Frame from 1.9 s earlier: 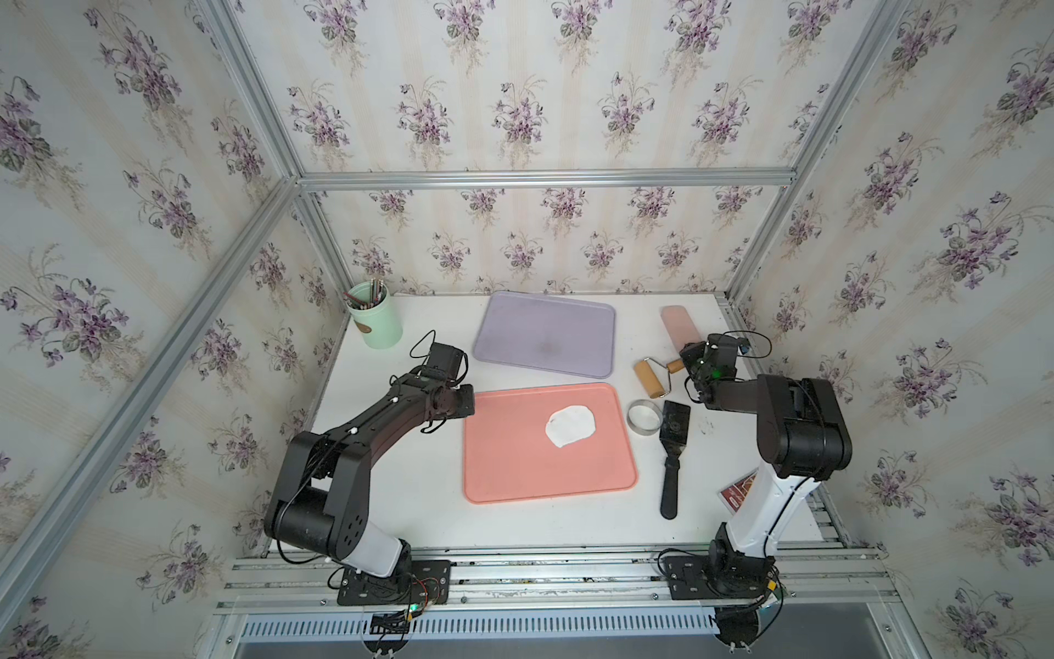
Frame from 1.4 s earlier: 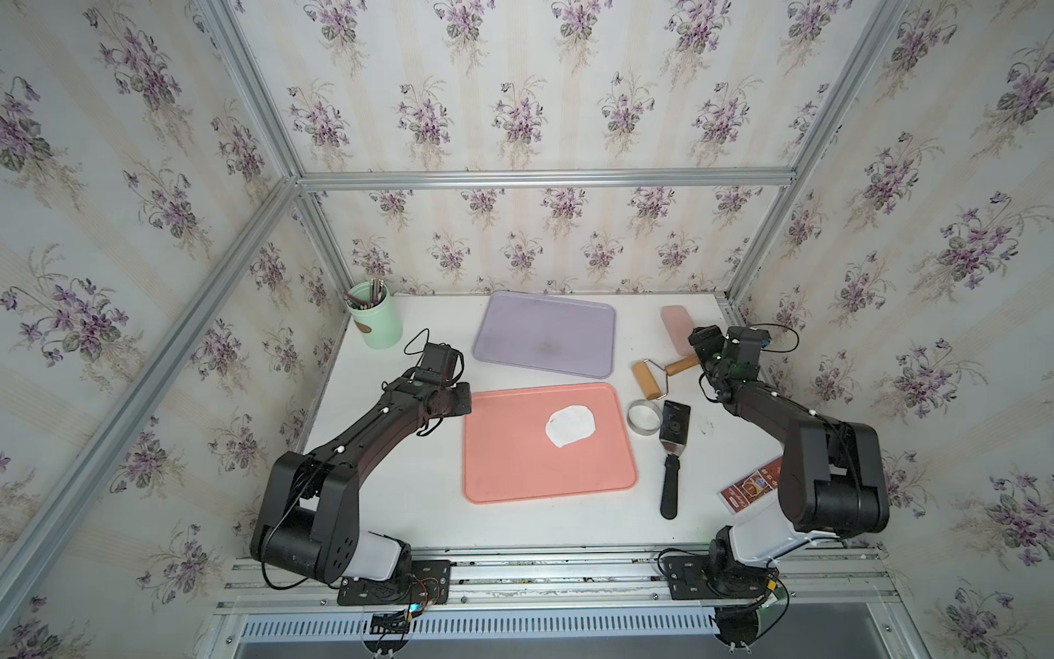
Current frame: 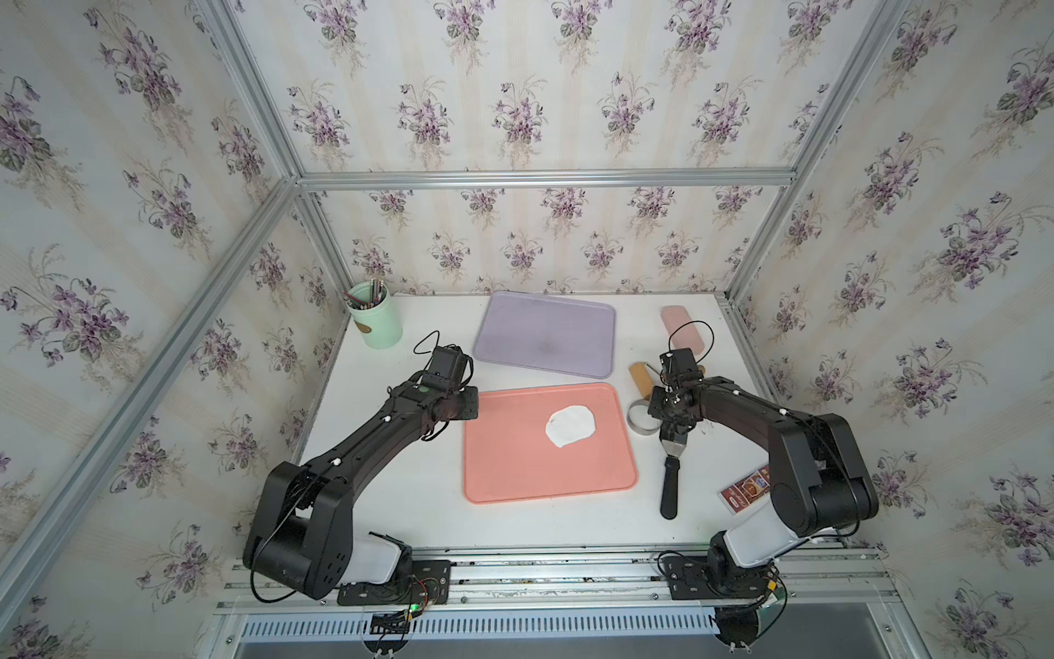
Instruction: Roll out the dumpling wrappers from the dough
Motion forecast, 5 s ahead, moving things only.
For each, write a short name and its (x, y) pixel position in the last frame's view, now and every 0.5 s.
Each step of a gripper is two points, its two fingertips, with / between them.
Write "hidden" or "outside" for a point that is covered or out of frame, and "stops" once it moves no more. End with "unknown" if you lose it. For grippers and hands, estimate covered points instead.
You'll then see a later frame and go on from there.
metal ring cutter: (644, 417) (640, 404) (597, 394) (573, 416) stops
robot's left gripper: (460, 403)/(471, 402) (457, 403)/(474, 402) (451, 408)/(468, 407) (444, 412)/(476, 409) (449, 410)/(476, 407) (484, 411)/(497, 411) (536, 408)/(545, 408) (550, 410)/(555, 410) (556, 411)/(560, 412) stops
robot's right gripper: (657, 409)/(668, 412) (658, 409)/(659, 409) (623, 386)/(624, 386) (587, 414)/(588, 414) stops

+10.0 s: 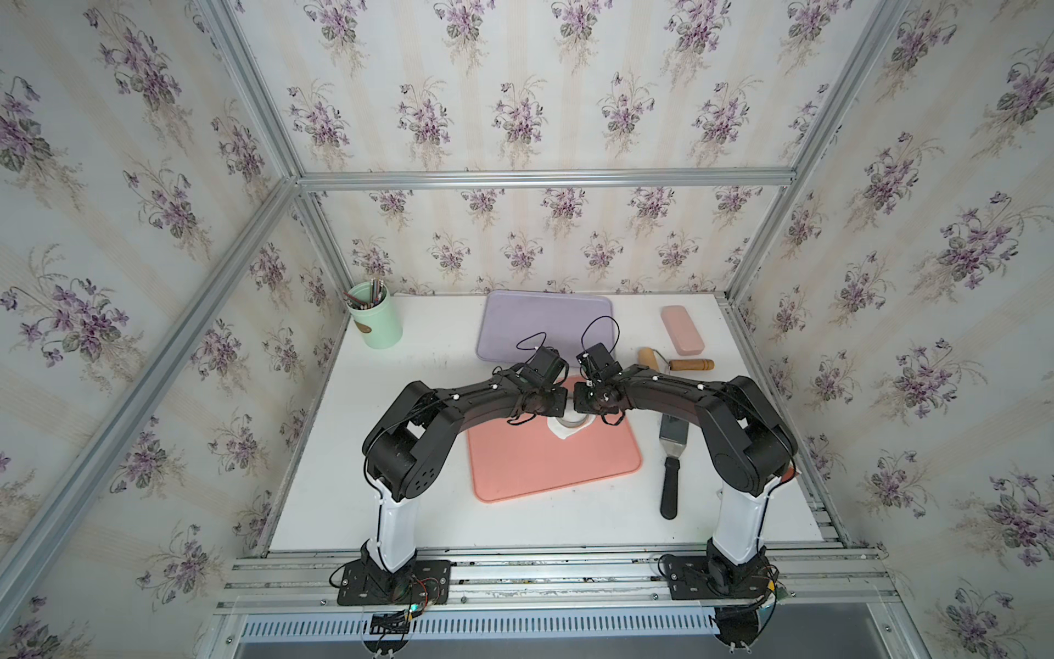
metal ring cutter: (573, 412) (570, 417) (567, 417) (567, 410) (567, 404) (578, 396) (587, 388) (575, 388) (581, 415) (613, 412) (634, 404)
robot's left gripper: (557, 405)/(557, 405) (553, 408)/(554, 408) (552, 407)/(553, 407) (543, 406)/(544, 406) (529, 408)/(530, 408) (515, 418)/(516, 418) (504, 427)/(504, 427) stops
robot's right gripper: (578, 404)/(585, 405) (579, 409)/(585, 409) (581, 409)/(583, 409) (582, 405)/(584, 405) (584, 399)/(585, 399) (594, 399)/(596, 399) (605, 382)/(606, 382) (596, 381)/(598, 380) (595, 407)/(597, 406) (633, 395)/(634, 395) (654, 413)/(656, 413)

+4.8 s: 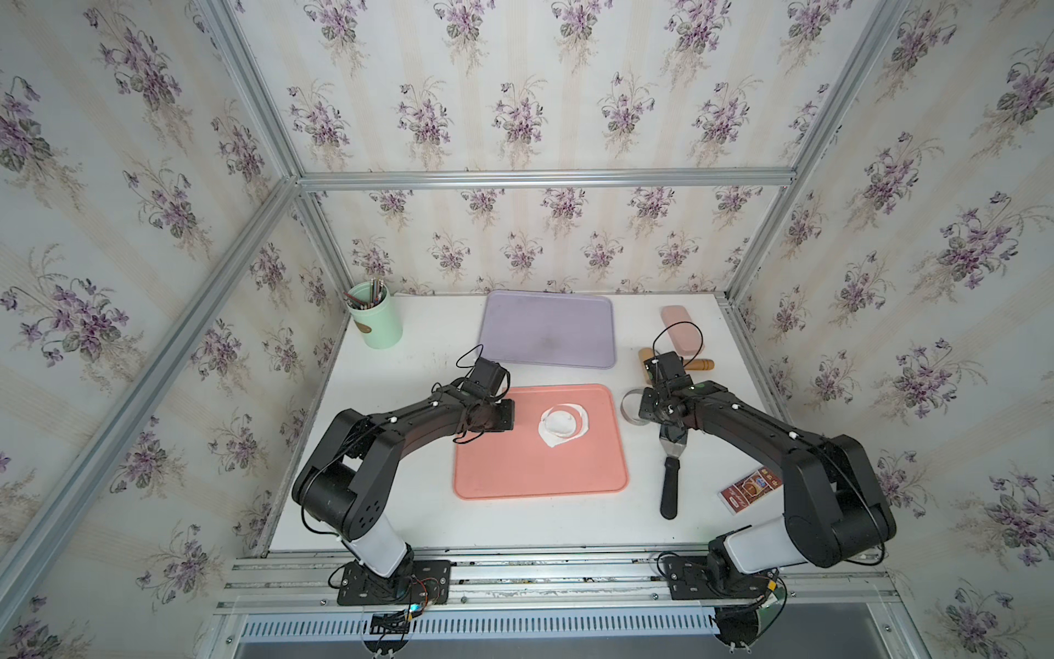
black-handled metal scraper: (672, 456) (672, 456) (672, 456) (672, 456) (672, 455) (647, 422) (621, 394) (605, 385) (589, 375) (584, 367) (582, 358)
robot's left gripper: (506, 420)/(507, 420) (504, 419)/(505, 419) (504, 411)/(505, 411) (505, 408)/(506, 408) (505, 405)/(506, 406) (519, 401)/(519, 401) (579, 402)/(579, 402) (590, 395)/(591, 395) (586, 388)/(587, 388) (581, 388)/(596, 388) (595, 382)/(600, 381)
robot's right gripper: (657, 409)/(658, 409) (642, 402)/(655, 406) (658, 425)/(686, 436) (656, 492)/(685, 503) (662, 489)/(672, 493) (644, 458)/(657, 462) (599, 421)/(612, 420) (591, 416)/(604, 413) (590, 414)/(602, 411) stops

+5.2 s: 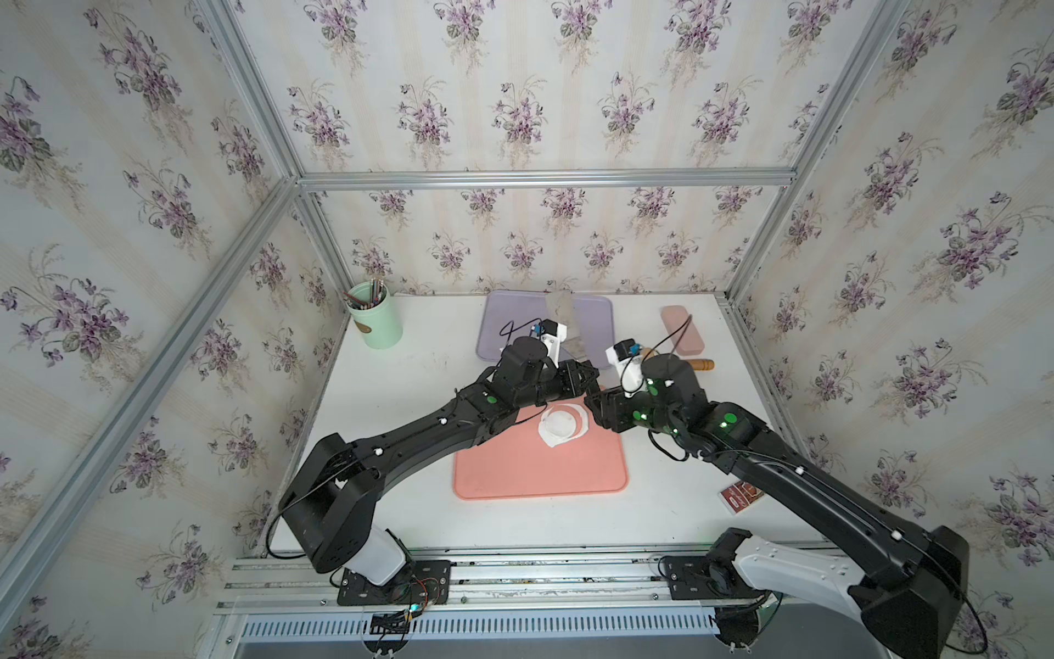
black-handled metal scraper: (578, 353) (565, 301) (567, 301) (570, 300) (601, 288) (637, 351) (629, 395) (626, 394) (625, 398) (622, 403) (619, 410)
robot's left gripper: (591, 371)/(596, 370) (590, 312)/(594, 309) (602, 309)/(605, 306) (602, 307)/(605, 304) (573, 321)/(604, 308) (454, 409)/(497, 406) (437, 455)/(476, 447) (443, 456)/(481, 446) stops
robot's right gripper: (587, 399)/(607, 392) (637, 352)/(633, 365) (634, 334)/(622, 341) (626, 328)/(623, 330) (640, 302)/(639, 305) (669, 349)/(672, 353) (647, 386)/(652, 389) (642, 386)/(648, 389) (646, 392)/(651, 395) (643, 398)/(647, 401) (643, 404)/(645, 409)

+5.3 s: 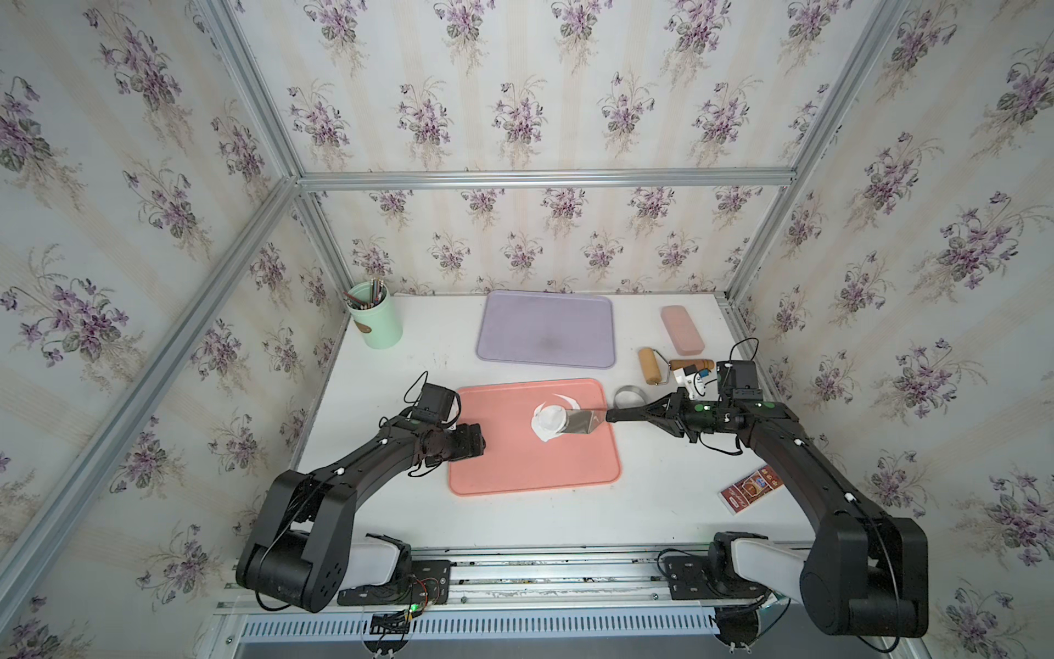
white flattened dough: (553, 418) (553, 417) (551, 412) (548, 407) (550, 400) (544, 388) (529, 389) (558, 412) stops
black-handled metal scraper: (618, 415) (611, 417) (611, 412) (611, 407) (614, 400) (613, 392) (605, 394) (628, 415) (630, 411) (629, 397) (614, 397)
robot's right gripper: (641, 411)/(644, 416) (636, 415)/(638, 419) (635, 409)/(636, 413) (636, 403)/(638, 407) (638, 408)/(640, 412) (642, 389)/(643, 393) (631, 388)/(632, 392) (658, 412)/(662, 416) (656, 409)/(660, 413) (647, 394)/(652, 397) (627, 394)/(633, 396)

